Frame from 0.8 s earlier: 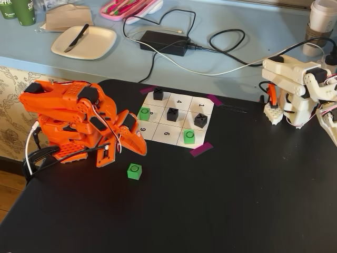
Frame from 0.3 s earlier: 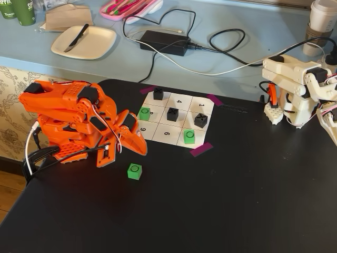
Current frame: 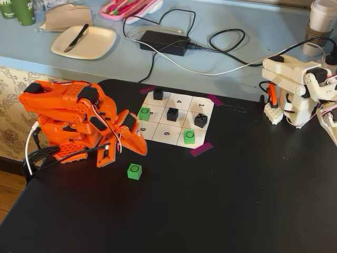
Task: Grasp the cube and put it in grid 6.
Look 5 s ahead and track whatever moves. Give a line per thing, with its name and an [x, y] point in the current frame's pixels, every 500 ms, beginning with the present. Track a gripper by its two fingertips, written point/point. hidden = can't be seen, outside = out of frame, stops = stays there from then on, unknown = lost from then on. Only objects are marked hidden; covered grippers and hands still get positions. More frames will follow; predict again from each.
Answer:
orange robot gripper: [144, 155]/[146, 153] [144, 155]/[146, 153] [141, 151]/[143, 150] [141, 146]/[144, 145] [139, 148]/[142, 147] [129, 157]/[136, 156] [127, 160]/[144, 159] [128, 161]/[147, 161] [124, 167]/[144, 170] [125, 171]/[145, 173] [126, 171]/[145, 172]

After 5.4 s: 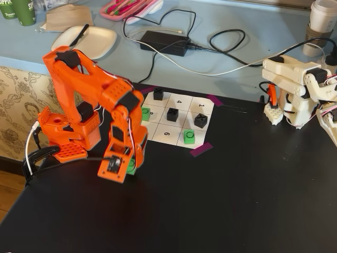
green cube with circle mark: [130, 167] [147, 128] [160, 119] [169, 119] [165, 123] [165, 127] stops
orange robot gripper: [125, 167]/[138, 168] [142, 130]/[155, 127] [155, 122]/[167, 117] [164, 123]/[175, 116] [161, 126]/[171, 120] [159, 128]/[171, 120] [149, 136]/[157, 131] [144, 146]/[148, 144] [145, 154]/[147, 152] stops

